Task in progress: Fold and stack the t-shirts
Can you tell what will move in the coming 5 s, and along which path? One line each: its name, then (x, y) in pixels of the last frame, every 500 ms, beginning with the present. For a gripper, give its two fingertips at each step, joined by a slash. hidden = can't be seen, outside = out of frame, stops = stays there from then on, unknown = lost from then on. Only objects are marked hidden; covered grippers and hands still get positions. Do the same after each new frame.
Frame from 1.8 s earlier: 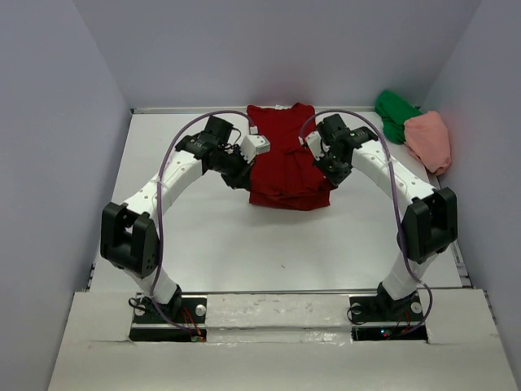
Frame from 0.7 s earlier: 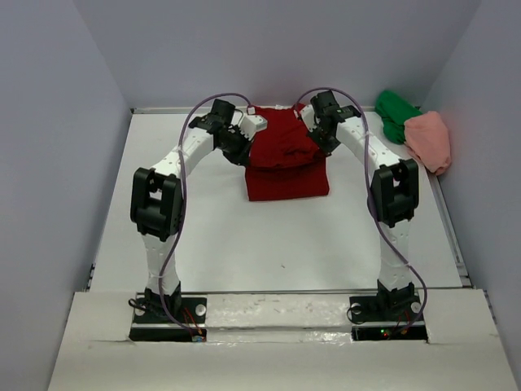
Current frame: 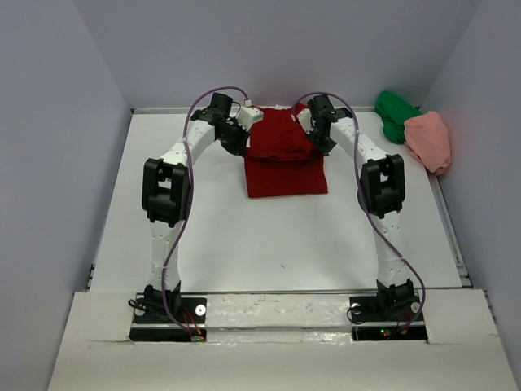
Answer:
robot's left gripper: (246, 154)/(246, 154) (245, 151)/(249, 154) (222, 116)/(239, 130) (186, 156)/(208, 172) (163, 182)/(188, 194) (154, 184)/(181, 195) (148, 185)/(176, 194) (149, 183)/(177, 192) (141, 181)/(171, 190) stops
robot's right gripper: (328, 152)/(328, 152) (325, 149)/(330, 143) (322, 146)/(340, 128) (324, 135)/(324, 135) (307, 169)/(307, 169) (308, 163)/(308, 163) (310, 143)/(310, 143) (317, 141)/(317, 141) (292, 139)/(292, 139) (275, 161)/(275, 161) (275, 158)/(275, 158)

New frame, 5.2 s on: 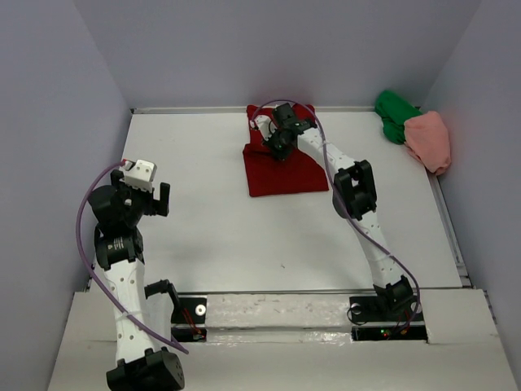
robot's left gripper: (138, 182)/(168, 190) (137, 182)/(166, 190) (137, 183)/(166, 190) (153, 179)/(179, 192) (203, 185)/(218, 193) (219, 197)/(232, 200) (233, 192)/(245, 195) (244, 192)/(254, 195) (257, 195)/(262, 197) (257, 196)/(259, 197) (257, 196)/(257, 197)
robot's right gripper: (274, 159)/(274, 159) (275, 151)/(275, 151) (278, 146)/(278, 146) (300, 147)/(307, 139) (327, 188)/(340, 179) (332, 191)/(343, 186) (321, 188)/(330, 185) (327, 189)/(336, 187) (327, 189)/(335, 187) (323, 185)/(330, 184) (323, 192)/(328, 191)

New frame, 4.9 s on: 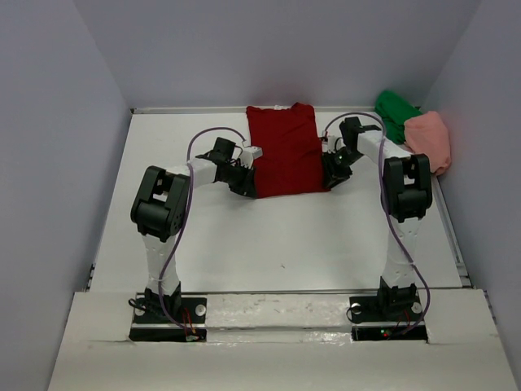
red t-shirt: (286, 152) (286, 152) (286, 152) (287, 156) (286, 166) (284, 178) (283, 186) (284, 182) (283, 178) (281, 175) (278, 170)
robot's left gripper: (257, 196)/(258, 197) (256, 195)/(256, 196) (255, 194)/(256, 195) (254, 198)/(254, 198) (249, 206)/(249, 206) (242, 223)/(242, 223) (237, 222)/(237, 222) (239, 208)/(239, 208) (239, 189)/(239, 189) (237, 174)/(237, 174) (235, 156)/(235, 156)
robot's right gripper: (322, 189)/(328, 188) (325, 194)/(328, 194) (325, 191)/(328, 190) (327, 193)/(327, 193) (335, 204)/(335, 204) (339, 210)/(339, 210) (343, 214)/(343, 214) (342, 206)/(342, 206) (339, 186)/(339, 186) (330, 167)/(330, 167) (327, 154)/(327, 154)

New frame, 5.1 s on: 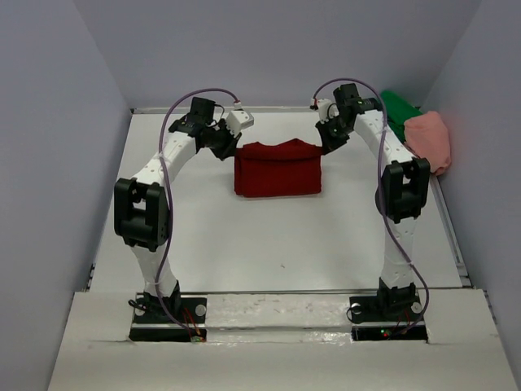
red t-shirt: (278, 169) (279, 166) (283, 163) (283, 161) (283, 161) (283, 161) (284, 161) (284, 161) (286, 161) (292, 160) (291, 165)
robot's left gripper: (235, 153)/(235, 153) (238, 150)/(238, 150) (232, 141)/(240, 149) (207, 114)/(227, 130) (180, 167)/(201, 175) (169, 164)/(192, 171) (170, 164)/(193, 171) (171, 164)/(194, 171) (173, 165)/(196, 172) (182, 172)/(202, 178) (209, 187)/(221, 187)
robot's right gripper: (326, 153)/(326, 153) (325, 145)/(325, 145) (321, 146)/(327, 142) (324, 128)/(341, 118) (297, 161)/(304, 149) (277, 170)/(282, 154) (249, 188)/(252, 171) (248, 191)/(251, 174) (250, 186)/(250, 183) (264, 185)/(264, 185) (268, 176)/(268, 176)

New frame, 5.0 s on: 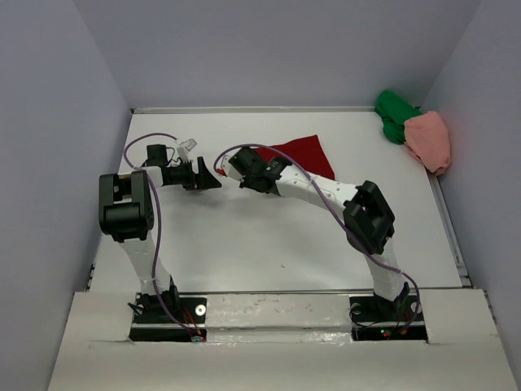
red t-shirt: (291, 165) (290, 166) (288, 167) (288, 166) (287, 166) (286, 168) (286, 168) (286, 168) (288, 169) (291, 170) (244, 164)
robot's left gripper: (210, 185)/(221, 184) (237, 180)/(248, 172) (252, 189)/(263, 177) (257, 186)/(268, 174) (259, 182)/(270, 171) (259, 182)/(270, 172) (261, 183)/(267, 176) (265, 183)/(265, 182) (266, 181)/(267, 180) (265, 178)/(265, 177) (215, 169)/(216, 168)
robot's right gripper: (268, 177)/(268, 177) (269, 184)/(269, 184) (269, 188)/(269, 188) (265, 184)/(265, 184) (265, 181)/(265, 181) (265, 181)/(265, 181) (265, 183)/(265, 183) (265, 185)/(265, 185) (250, 223)/(255, 197) (300, 177)/(315, 154) (326, 181)/(343, 160)

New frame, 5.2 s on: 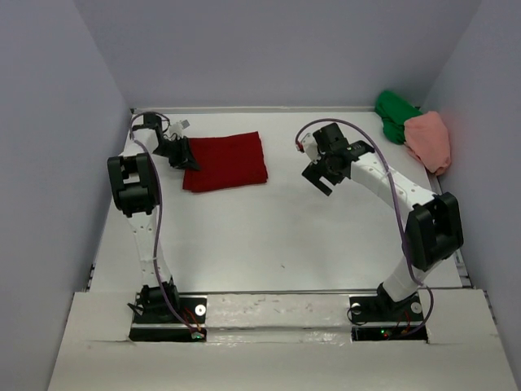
red t-shirt: (225, 162) (176, 159) (160, 159) (153, 159) stops
robot's left gripper: (199, 169)/(200, 169) (148, 163)/(149, 163) (134, 165)/(135, 165) (127, 164)/(129, 164) (112, 160)/(132, 163) (97, 133)/(121, 136) (121, 141)/(121, 141) (128, 152)/(128, 152) (130, 152)/(130, 152) (147, 124)/(147, 124) (164, 157)/(164, 157)
robot's right gripper: (328, 187)/(346, 166) (330, 185)/(348, 165) (331, 186)/(350, 165) (332, 185)/(351, 165) (333, 185)/(352, 165) (333, 185)/(352, 165) (343, 179)/(346, 176) (347, 181)/(348, 180) stops

